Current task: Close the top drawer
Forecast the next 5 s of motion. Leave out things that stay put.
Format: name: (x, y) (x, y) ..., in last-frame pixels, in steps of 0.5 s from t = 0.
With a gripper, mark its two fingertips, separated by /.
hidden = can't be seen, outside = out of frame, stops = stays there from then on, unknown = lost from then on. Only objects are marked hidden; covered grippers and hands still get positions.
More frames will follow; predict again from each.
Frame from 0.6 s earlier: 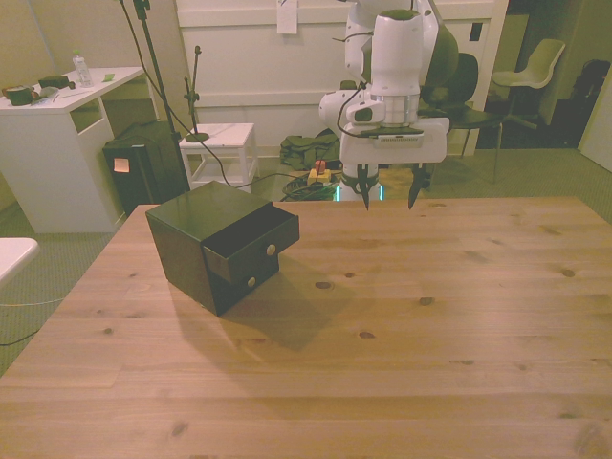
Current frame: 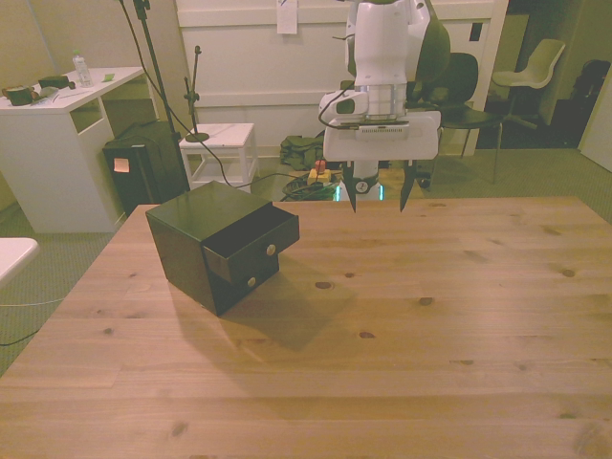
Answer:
black top drawer with gold knob: (236, 234) (236, 234) (236, 234) (236, 234) (236, 234) (236, 234) (236, 234) (233, 232) (229, 229) (223, 226) (217, 222)
gripper: (356, 209)/(399, 208) (310, 225)/(358, 230) (261, 220)/(308, 234) (264, 230)/(312, 243) (291, 240)/(331, 250) (288, 236)/(303, 240) (274, 235)/(275, 236) (272, 237)/(272, 237) (264, 232)/(264, 232) (258, 227)/(258, 227) (265, 227)/(265, 227)

